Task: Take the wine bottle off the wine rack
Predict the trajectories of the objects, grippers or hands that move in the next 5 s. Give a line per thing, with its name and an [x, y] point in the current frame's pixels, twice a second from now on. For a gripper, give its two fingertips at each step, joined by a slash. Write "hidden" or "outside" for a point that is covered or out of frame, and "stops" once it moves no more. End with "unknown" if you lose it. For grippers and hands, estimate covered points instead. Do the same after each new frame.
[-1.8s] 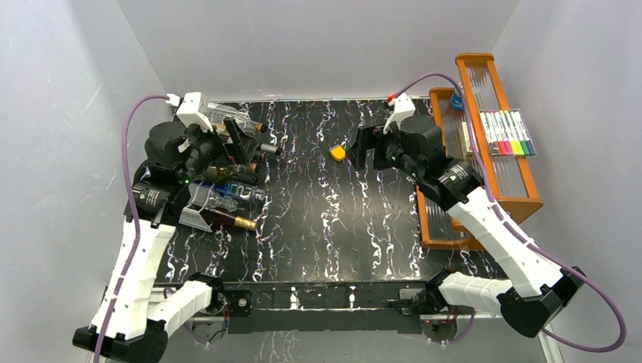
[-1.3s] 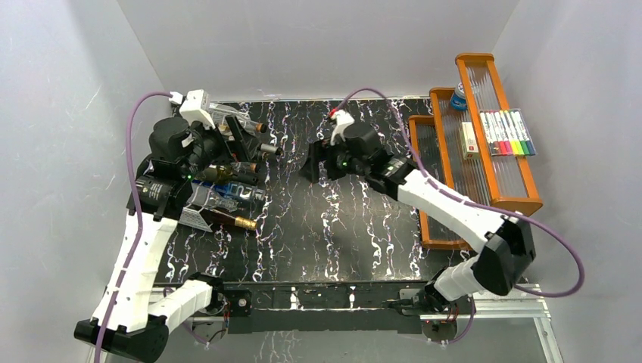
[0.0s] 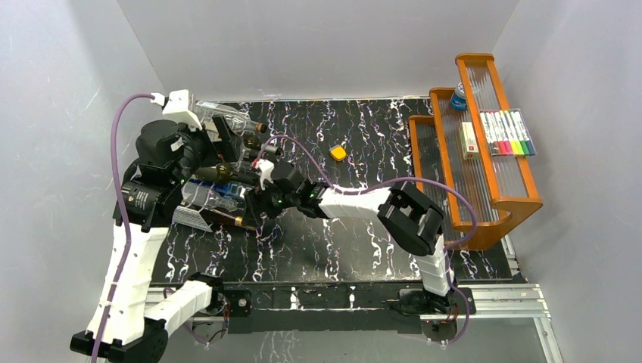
plain clear glass bottle: [202, 196] [202, 196] [202, 196] [202, 196] [204, 196] [207, 191] [214, 180] [249, 146] [313, 130] [348, 154] [354, 181]
robot's left gripper: [206, 140]/[240, 136] [202, 141]/[237, 138] [201, 142]/[236, 139] [202, 138]/[237, 134] [200, 134]/[236, 130] [198, 133]/[234, 128] [191, 123]/[228, 119] [200, 118]/[237, 114] [236, 114]/[267, 114] [285, 145]/[308, 151] [317, 181]/[331, 205]
robot's right gripper: [242, 222]/[259, 209] [213, 210]/[228, 197] [212, 209]/[220, 202] [215, 212]/[221, 207] [222, 210]/[228, 208] [224, 204]/[229, 203] [240, 189]/[244, 189] [289, 159]/[291, 159] [354, 153]/[358, 156] [368, 185]/[375, 189] [373, 201]/[381, 204]

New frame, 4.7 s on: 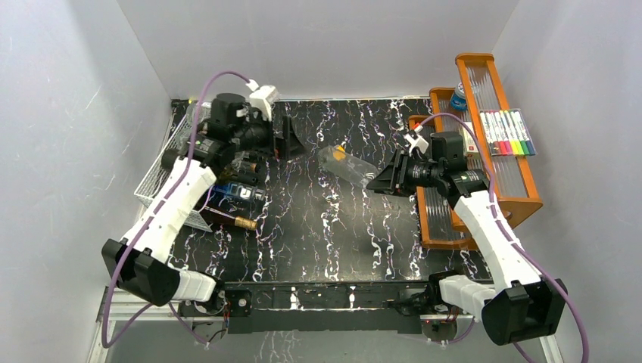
plain clear glass bottle: [354, 169] [354, 189] [346, 200] [339, 209] [334, 214] [332, 218] [333, 220] [349, 199] [366, 177] [378, 156] [384, 138]
robot's left gripper: [284, 144]/[308, 150] [317, 181]/[331, 205] [331, 195]/[334, 227] [351, 199]/[351, 231] [353, 217]/[353, 234] [347, 214]/[351, 231] [344, 201]/[353, 215] [342, 200]/[352, 213] [338, 188]/[357, 209] [299, 158]/[323, 172] [277, 151]/[304, 160]
robot's right gripper: [368, 185]/[375, 188] [373, 201]/[381, 204] [372, 211]/[380, 213] [363, 222]/[372, 223] [359, 228]/[367, 227] [351, 209]/[372, 208] [348, 186]/[366, 188] [345, 185]/[354, 185] [359, 171]/[368, 171] [382, 139]/[392, 139] [389, 114]/[399, 114]

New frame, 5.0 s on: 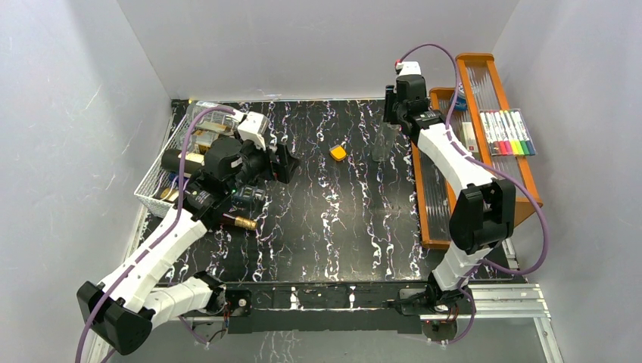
dark green wine bottle: [205, 167] [205, 167] [205, 167] [205, 167] [205, 167] [205, 167] [205, 167] [205, 167] [206, 169] [212, 173] [217, 178]
robot's left gripper: [272, 151]/[300, 159] [269, 153]/[298, 161] [269, 150]/[298, 157] [269, 150]/[298, 156] [258, 144]/[288, 150] [224, 141]/[259, 147] [214, 147]/[249, 155] [211, 151]/[247, 159] [211, 151]/[248, 159] [216, 150]/[252, 158] [224, 148]/[259, 156]
robot's right gripper: [389, 112]/[399, 112] [386, 110]/[398, 109] [376, 119]/[403, 118] [372, 110]/[400, 109] [307, 167]/[329, 160] [254, 216]/[272, 208] [244, 181]/[260, 178] [232, 182]/[243, 180] [233, 185]/[239, 183] [239, 185]/[244, 185] [260, 189]/[264, 190]

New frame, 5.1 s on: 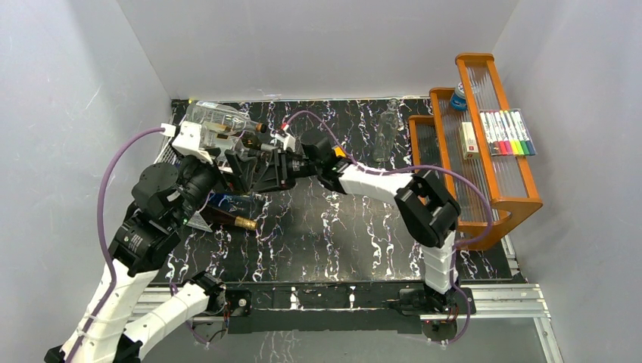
dark green wine bottle: [219, 178] [266, 188] [311, 198] [321, 217] [322, 218] [320, 220] [318, 221] [316, 221] [317, 221] [338, 206] [366, 182]
robot's left gripper: [221, 148]/[257, 156] [244, 145]/[277, 155] [294, 169]/[315, 186] [328, 200]/[336, 228] [336, 206]/[341, 226] [331, 204]/[339, 226] [327, 202]/[338, 223] [325, 201]/[336, 221] [329, 199]/[343, 223] [329, 187]/[345, 213] [323, 184]/[342, 208]
robot's right gripper: [253, 187]/[258, 189] [292, 189]/[296, 191] [341, 197]/[347, 200] [350, 210]/[356, 211] [352, 210]/[358, 211] [347, 192]/[365, 195] [344, 196]/[357, 205] [340, 194]/[345, 197] [343, 190]/[349, 191] [363, 169]/[372, 169] [382, 152]/[392, 151]

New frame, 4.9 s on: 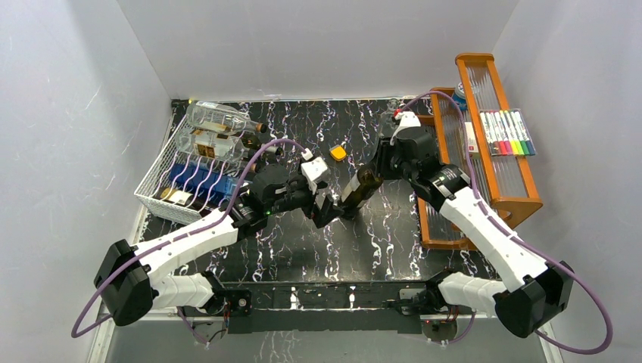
dark green wine bottle: [361, 188] [379, 168] [386, 164] [390, 161] stops
robot's left gripper: [328, 186]/[344, 211] [319, 180]/[339, 203] [303, 169]/[328, 188] [288, 159]/[318, 175] [287, 157]/[317, 172] [286, 156]/[317, 171] [278, 148]/[310, 164] [243, 140]/[279, 155] [236, 145]/[273, 158] stops
robot's right gripper: [371, 164]/[380, 164] [384, 147]/[394, 147] [389, 140]/[399, 139] [393, 138]/[403, 138] [385, 138]/[409, 138] [382, 128]/[413, 128] [349, 110]/[380, 104] [276, 165]/[300, 154] [257, 185]/[277, 178] [252, 177]/[271, 175] [250, 160]/[266, 160]

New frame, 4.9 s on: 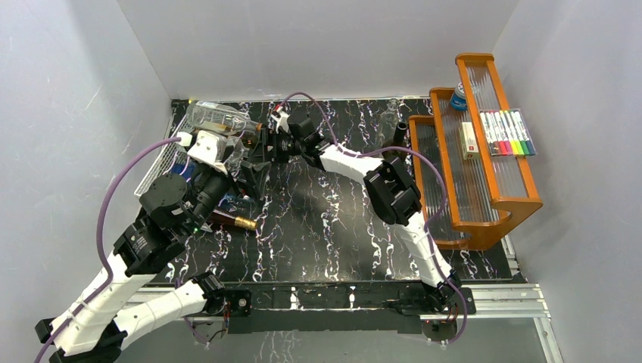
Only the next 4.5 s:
clear bottle with black and gold label: [215, 147] [215, 147] [215, 147] [216, 150] [219, 157] [240, 178] [276, 213] [286, 220] [295, 223] [303, 227]
robot's left gripper: [235, 146]/[271, 160] [235, 146]/[271, 161] [239, 146]/[275, 160] [244, 146]/[280, 160] [248, 145]/[284, 158] [256, 144]/[290, 158] [265, 151]/[298, 165] [279, 181]/[306, 196] [309, 193]/[323, 217] [308, 197]/[327, 217]
robot's right gripper: [248, 161]/[262, 161] [242, 153]/[250, 153] [243, 155]/[247, 155] [246, 155]/[250, 156] [252, 157]/[256, 159] [265, 152]/[268, 154] [285, 164]/[290, 165] [311, 183]/[317, 183] [316, 186]/[323, 186] [318, 187]/[325, 186]

